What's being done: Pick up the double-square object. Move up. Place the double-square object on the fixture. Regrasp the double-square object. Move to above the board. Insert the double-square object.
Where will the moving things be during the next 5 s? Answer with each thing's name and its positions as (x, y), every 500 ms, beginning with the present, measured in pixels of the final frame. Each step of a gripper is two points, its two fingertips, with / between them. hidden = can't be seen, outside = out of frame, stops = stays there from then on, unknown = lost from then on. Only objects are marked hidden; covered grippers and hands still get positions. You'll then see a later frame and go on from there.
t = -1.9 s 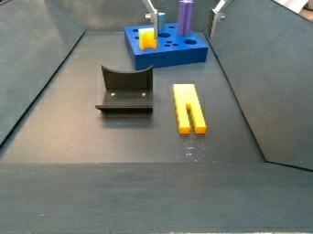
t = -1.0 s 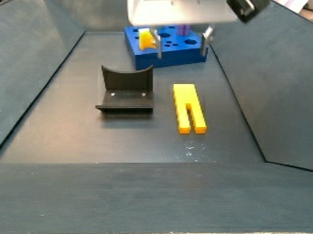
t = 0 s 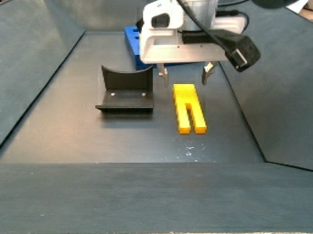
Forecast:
yellow double-square object: (188, 106) (188, 107) (189, 107) (189, 107) (192, 105) (195, 98) (198, 84) (201, 65) (202, 39) (188, 18) (167, 8)
gripper: (168, 84)/(200, 83) (168, 92)/(200, 90) (175, 97)/(194, 96) (178, 97)/(192, 96) (181, 97)/(196, 96) (182, 88)/(197, 87) (183, 76)/(199, 76) (186, 57)/(203, 57) (189, 33)/(208, 32) (172, 12)/(191, 13) (156, 5)/(175, 6)

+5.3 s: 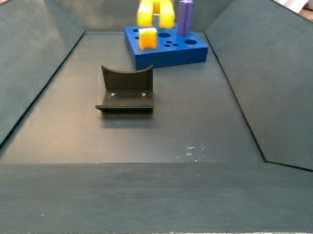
yellow double-square object: (156, 7) (143, 14) (127, 30) (128, 33) (129, 44) (130, 56) (129, 65) (128, 74) stops
gripper: (147, 5)/(166, 5) (135, 14)/(153, 14) (119, 17)/(137, 18) (120, 15)/(137, 15) (120, 13)/(137, 12) (121, 35)/(138, 34) (116, 58)/(144, 58) (109, 39)/(145, 39) (105, 11)/(145, 11) outside outside

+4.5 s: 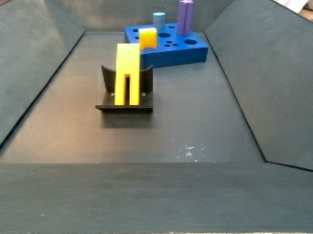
yellow double-square object: (128, 74) (128, 74) (128, 74) (128, 74) (128, 74) (128, 74) (128, 74) (128, 74) (127, 74) (127, 66) (127, 43)
gripper: outside outside outside outside outside outside outside (106, 25)/(145, 23) (109, 49)/(145, 47) (120, 54)/(136, 53) (119, 28)/(136, 27)

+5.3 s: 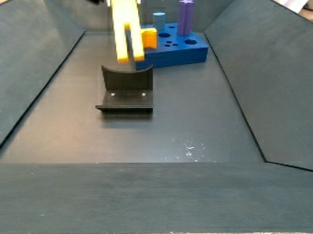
yellow double-square object: (127, 25) hidden hidden hidden hidden hidden (148, 2) (142, 4) (141, 11) (141, 13) (141, 14)
gripper: (118, 10)/(135, 8) outside outside outside outside outside outside outside outside (135, 0)/outside outside

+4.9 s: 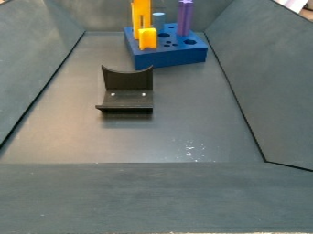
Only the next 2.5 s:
yellow double-square object: (141, 14) (142, 13) (141, 13) (142, 14) (144, 19) (146, 27)
gripper: outside outside outside outside (138, 5)/(150, 4) (139, 17)/(151, 17)

